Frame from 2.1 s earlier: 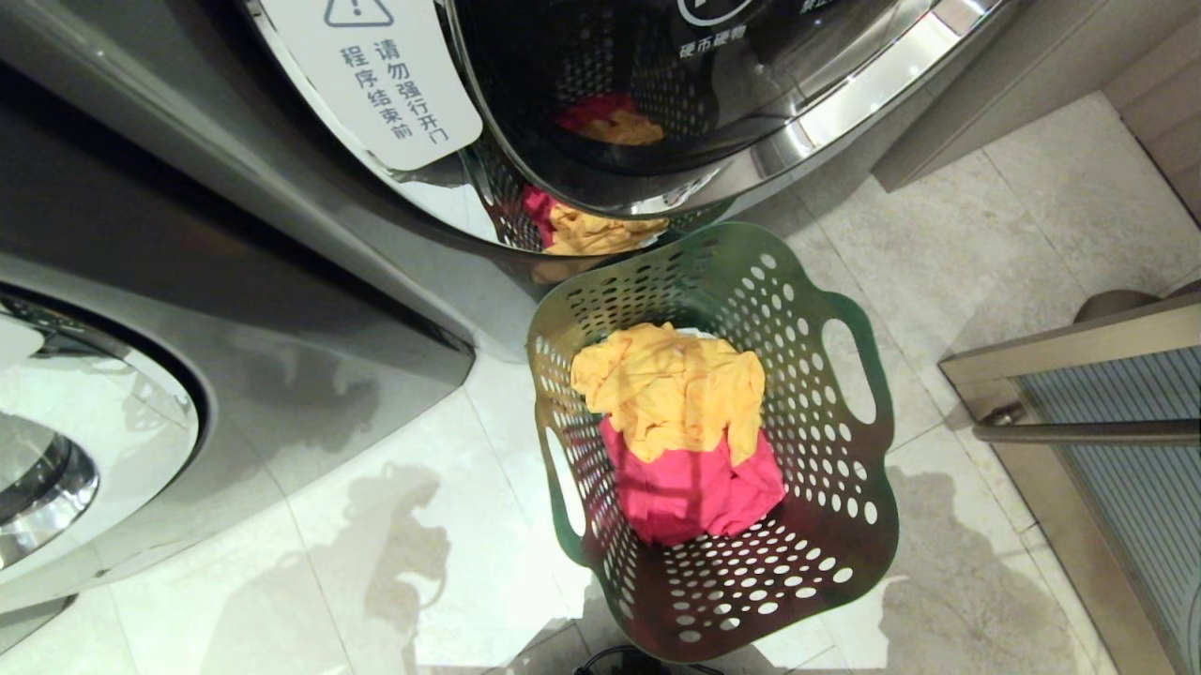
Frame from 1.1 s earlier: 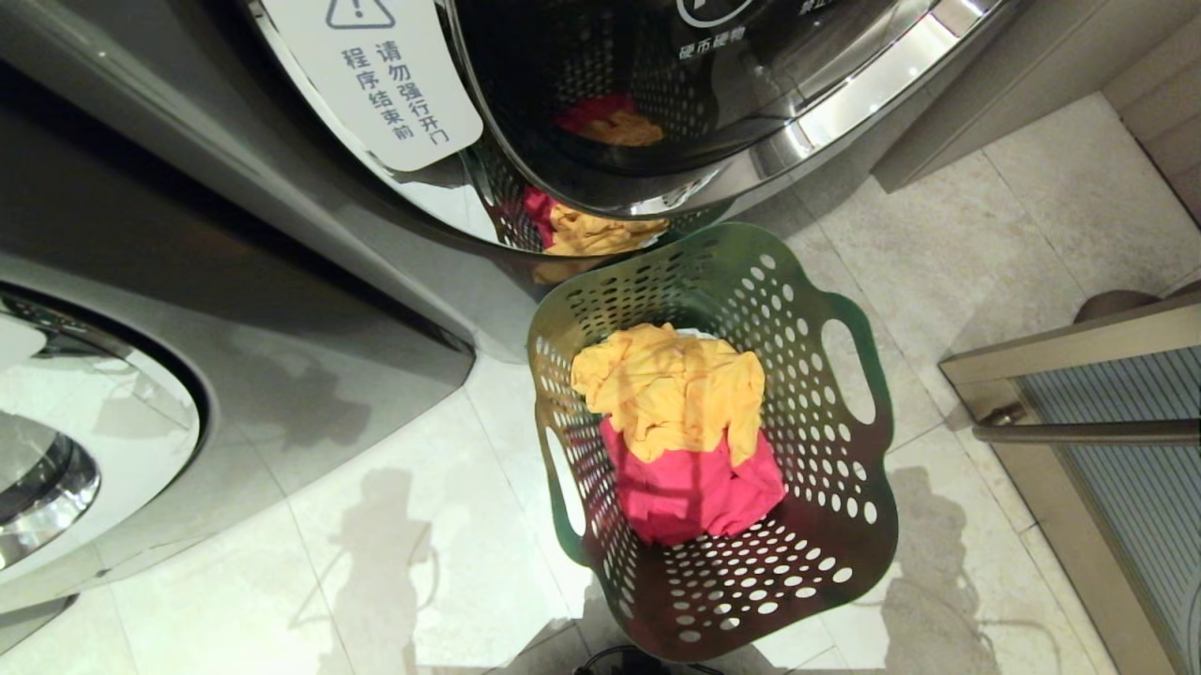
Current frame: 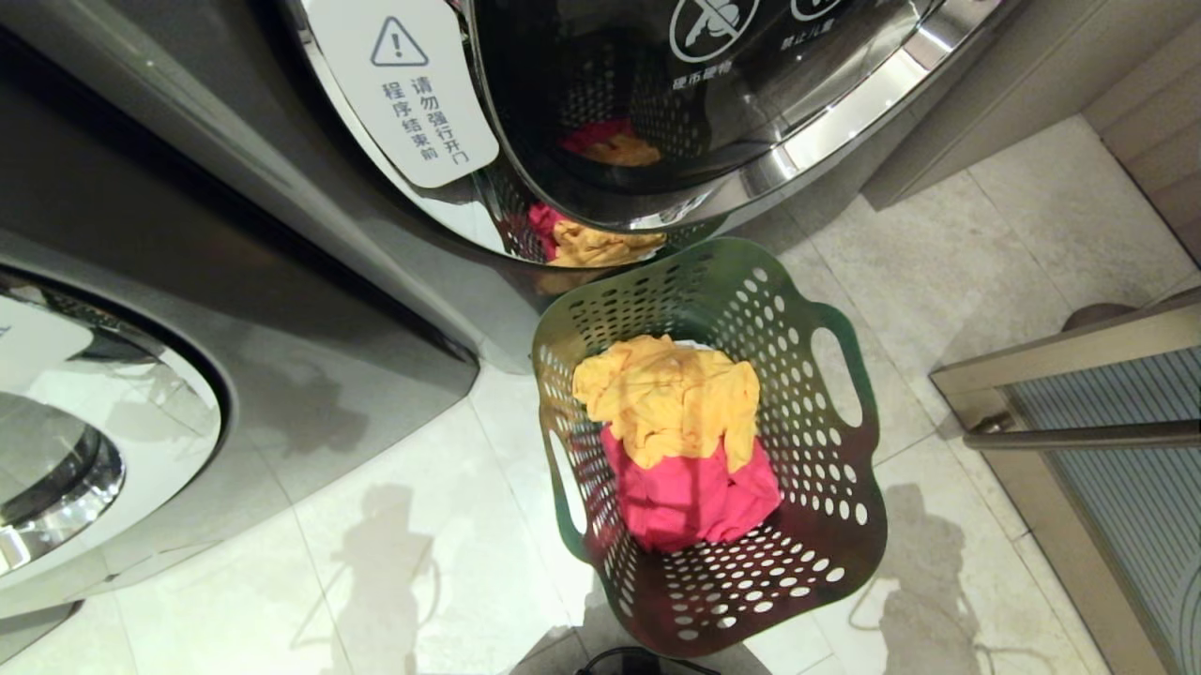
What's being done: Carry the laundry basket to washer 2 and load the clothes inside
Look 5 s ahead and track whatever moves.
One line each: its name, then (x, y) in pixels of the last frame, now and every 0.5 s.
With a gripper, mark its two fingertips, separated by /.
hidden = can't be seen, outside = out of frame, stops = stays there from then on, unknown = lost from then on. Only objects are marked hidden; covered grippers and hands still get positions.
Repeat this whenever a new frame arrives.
round glass washer door with chrome rim: (90, 420) (111, 406) (135, 396) (179, 365) (299, 256) (394, 240) (394, 240) (370, 240) (289, 250) (233, 260) (193, 273)

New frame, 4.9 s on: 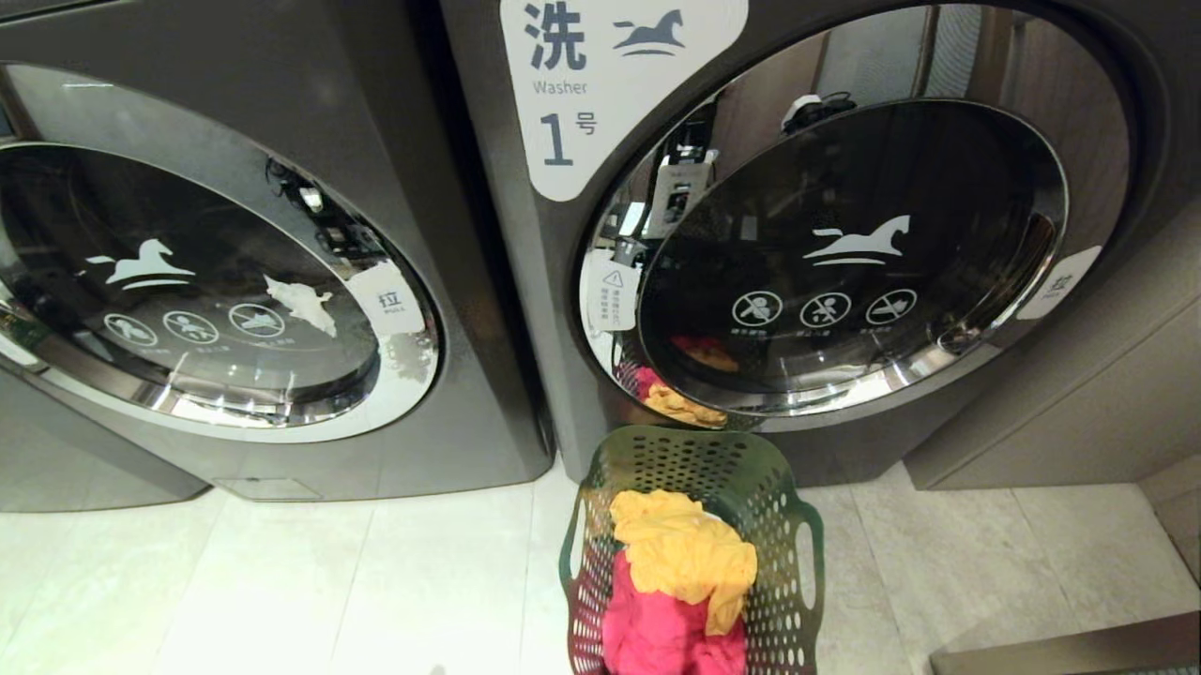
round glass washer door with chrome rim: (197, 268) (183, 286) (168, 306) (153, 326) stops
left gripper: outside outside outside outside (86, 574)/(79, 561) (168, 493)/(161, 481) (209, 439)/(175, 431) (253, 435)/(202, 416) (289, 417)/(243, 386) (289, 403)/(246, 365) (281, 393)/(243, 350)

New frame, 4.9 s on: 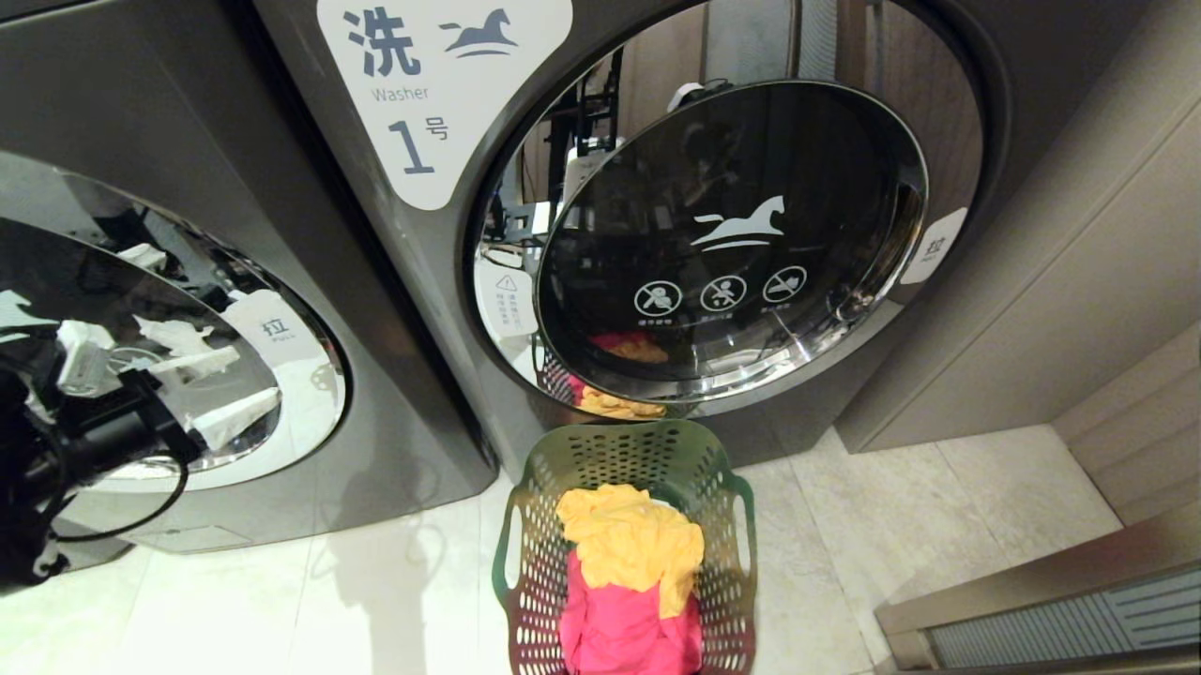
round glass washer door with chrome rim: (150, 330) (150, 330) (150, 330) (151, 330) (155, 326) (152, 327) (147, 335) (141, 348) (134, 382) (119, 431) (79, 523)
left gripper: (280, 394)/(240, 351) (294, 390)/(257, 347) (311, 383)/(260, 344) (328, 375)/(256, 337) (336, 373)/(258, 336) (331, 382)/(254, 339) (314, 408)/(234, 356) (300, 429)/(218, 369) outside outside outside

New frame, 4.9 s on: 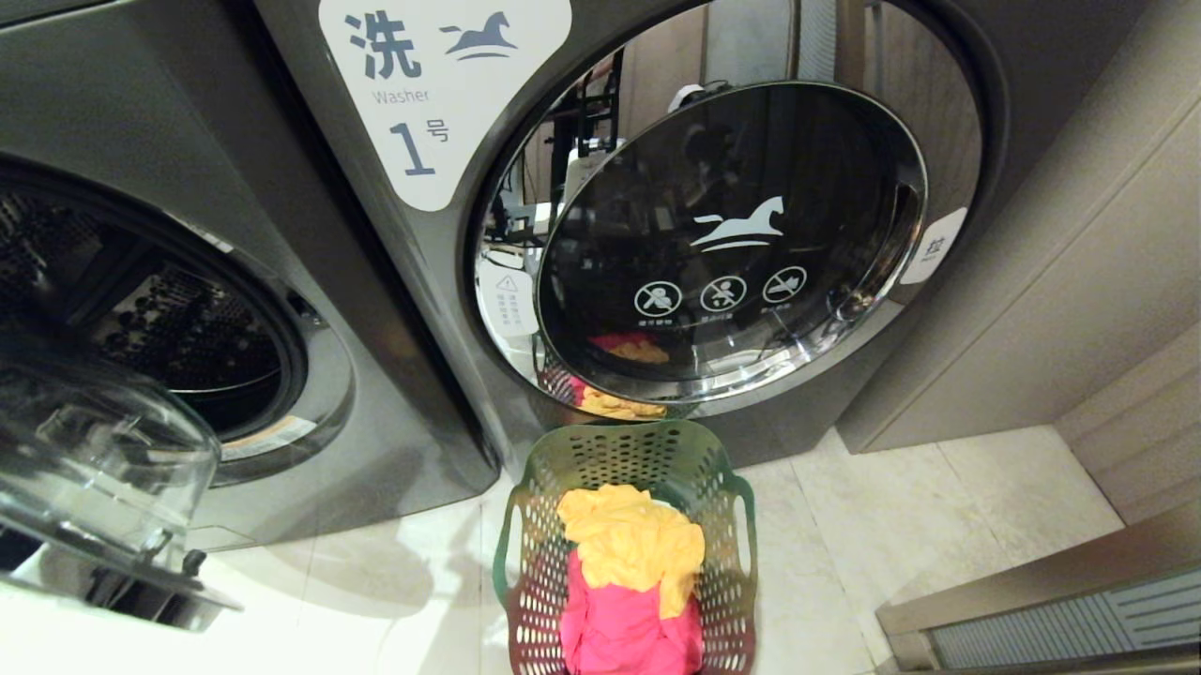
round glass washer door with chrome rim: (90, 510) (50, 559) (23, 589) (10, 606) (11, 604) (20, 590) (4, 611) hidden hidden hidden hidden

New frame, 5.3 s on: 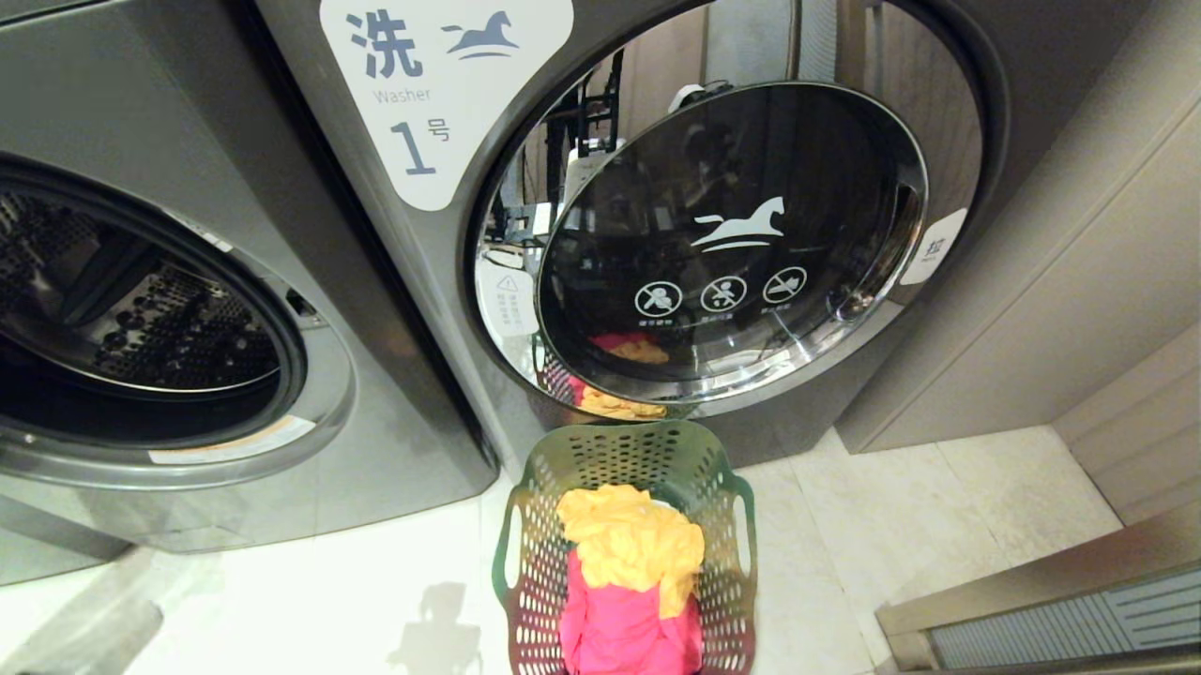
round glass washer door with chrome rim: hidden hidden hidden hidden hidden hidden hidden (15, 533) (36, 491) (48, 470) (60, 474)

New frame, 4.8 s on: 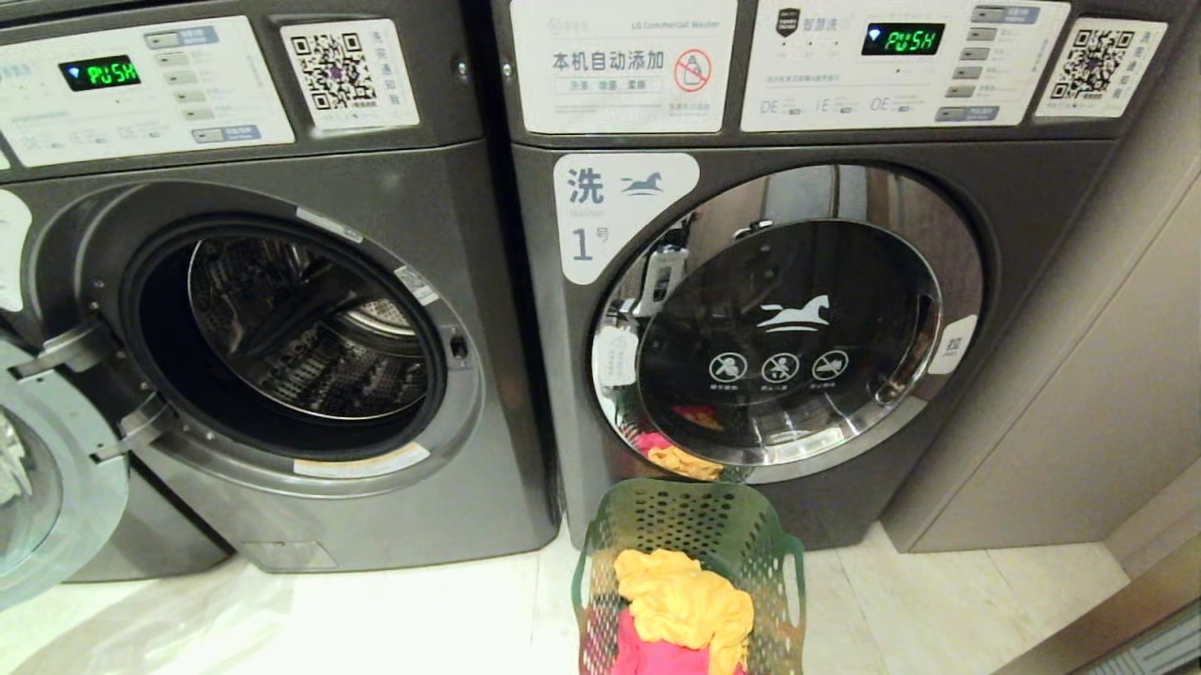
round glass washer door with chrome rim: (49, 472) (77, 476) (102, 470) (133, 473) (165, 476) (190, 478) stops

